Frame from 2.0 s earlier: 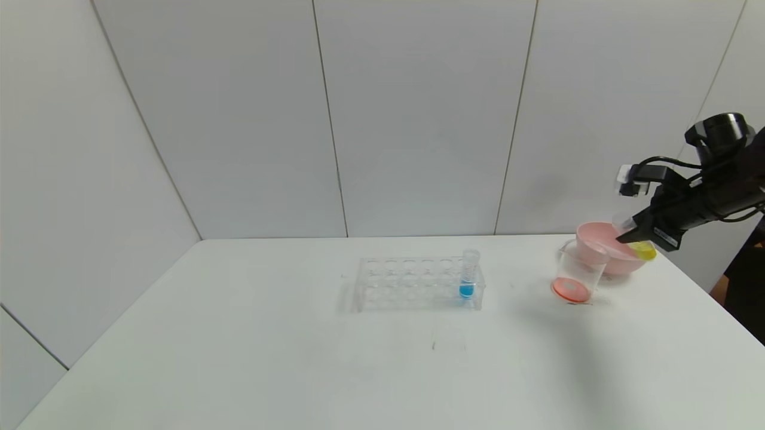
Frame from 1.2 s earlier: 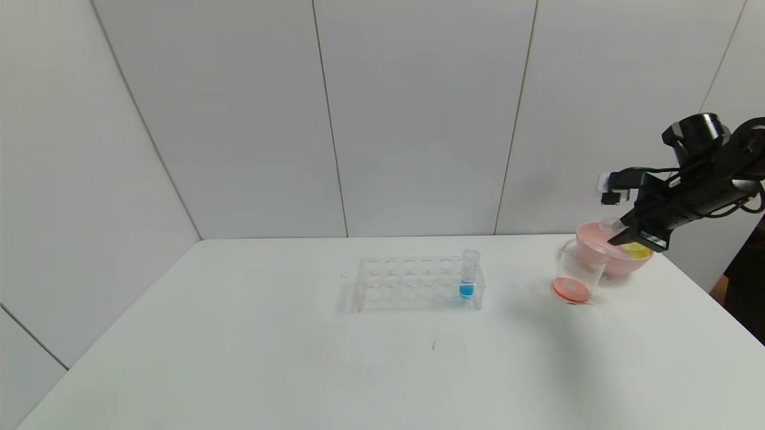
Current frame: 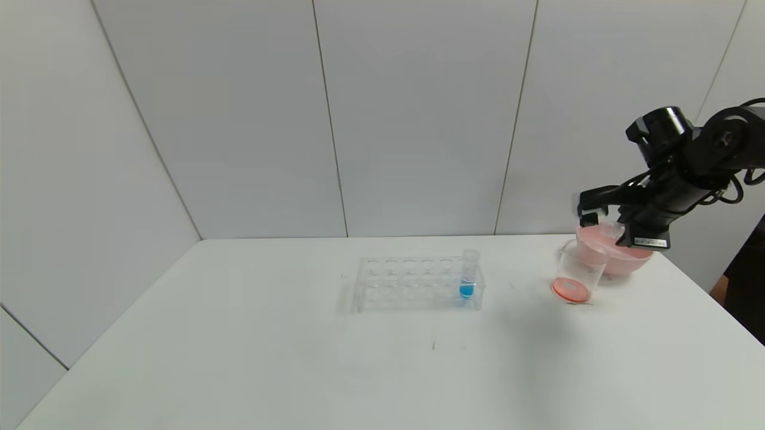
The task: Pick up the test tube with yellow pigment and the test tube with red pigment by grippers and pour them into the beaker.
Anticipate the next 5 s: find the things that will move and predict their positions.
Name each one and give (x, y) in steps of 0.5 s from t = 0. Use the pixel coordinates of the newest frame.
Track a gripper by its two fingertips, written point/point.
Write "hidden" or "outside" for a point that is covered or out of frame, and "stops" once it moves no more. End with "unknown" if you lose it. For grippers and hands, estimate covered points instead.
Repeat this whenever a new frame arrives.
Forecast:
test tube with yellow pigment: (630, 234) (637, 235) (642, 235) (644, 232) (643, 228) (643, 226) (646, 226) (666, 236) (686, 245) (708, 255) (707, 240)
robot's right gripper: (621, 241)/(620, 228) (624, 245)/(623, 233) (625, 244)/(622, 231) (627, 240)/(623, 227) (630, 233)/(624, 220) (629, 231)/(623, 219) (628, 231)/(623, 218) (610, 242)/(611, 230) (652, 242)/(655, 232) (695, 249)/(699, 241) (700, 226)/(711, 223)

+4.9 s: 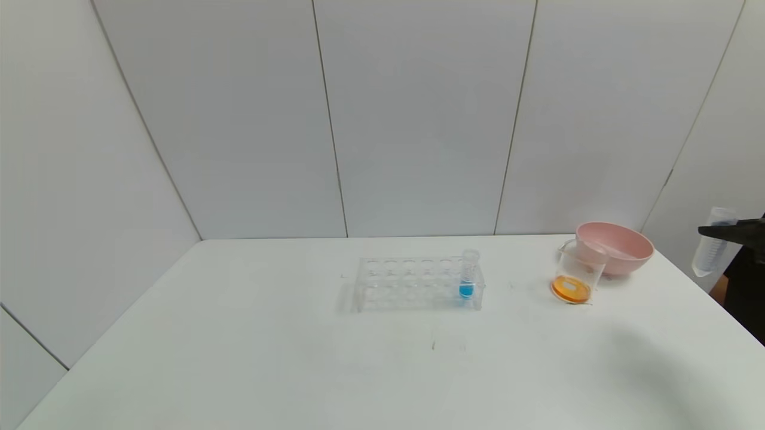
test tube with yellow pigment: (714, 241) (667, 228) (644, 227) (624, 227) (608, 227) (603, 233) (596, 243) stops
robot's right gripper: (701, 230)/(711, 227) (661, 216)/(674, 215) (621, 206)/(633, 206) (608, 208)/(620, 207) (605, 208)/(616, 208) (602, 206)/(620, 206) (595, 206)/(628, 206) (569, 198)/(609, 199) (552, 197)/(597, 195) (629, 175)/(689, 175) outside

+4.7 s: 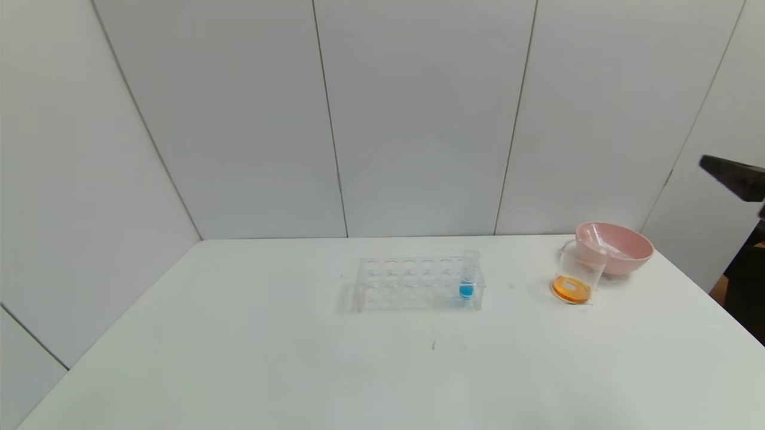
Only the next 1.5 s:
robot's right gripper: (703, 163)/outside outside outside outside

